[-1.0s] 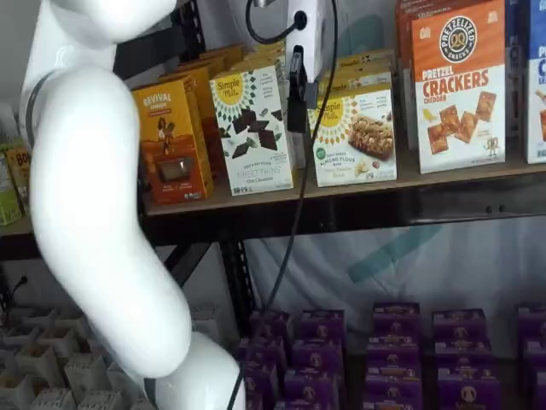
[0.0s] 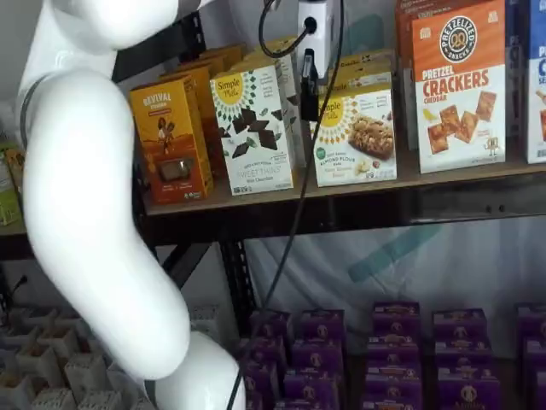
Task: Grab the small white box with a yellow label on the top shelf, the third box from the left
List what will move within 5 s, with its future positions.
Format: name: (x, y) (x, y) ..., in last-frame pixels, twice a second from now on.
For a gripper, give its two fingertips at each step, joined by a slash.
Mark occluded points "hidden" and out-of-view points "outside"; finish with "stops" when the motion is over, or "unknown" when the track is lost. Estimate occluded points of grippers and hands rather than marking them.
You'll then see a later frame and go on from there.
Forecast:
gripper: (307, 118)/(317, 86) (320, 120)/(328, 91) (330, 124)/(337, 100) (330, 125)/(337, 105) (330, 125)/(337, 106) (329, 125)/(336, 107) (326, 124)/(333, 106) (327, 123)/(333, 109) stops

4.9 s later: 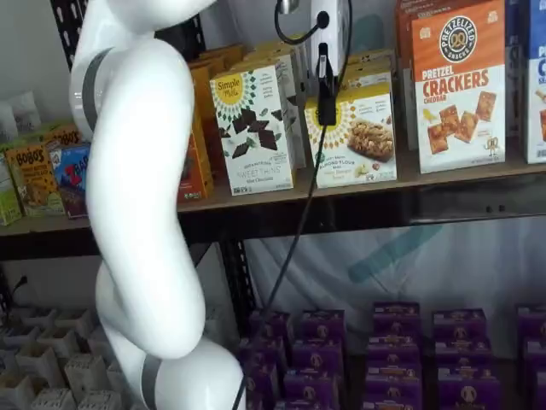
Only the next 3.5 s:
white and yellow almond flour bar box: (352, 138) (351, 138) (350, 138) (346, 138) (339, 136) (333, 133) (324, 141) (319, 145)
gripper: (328, 120)/(331, 111) (328, 120)/(331, 113) (327, 120)/(329, 114) (323, 119)/(326, 113) (317, 116)/(320, 110) (311, 110)/(314, 104) (301, 115)/(305, 109) (288, 128)/(293, 123)

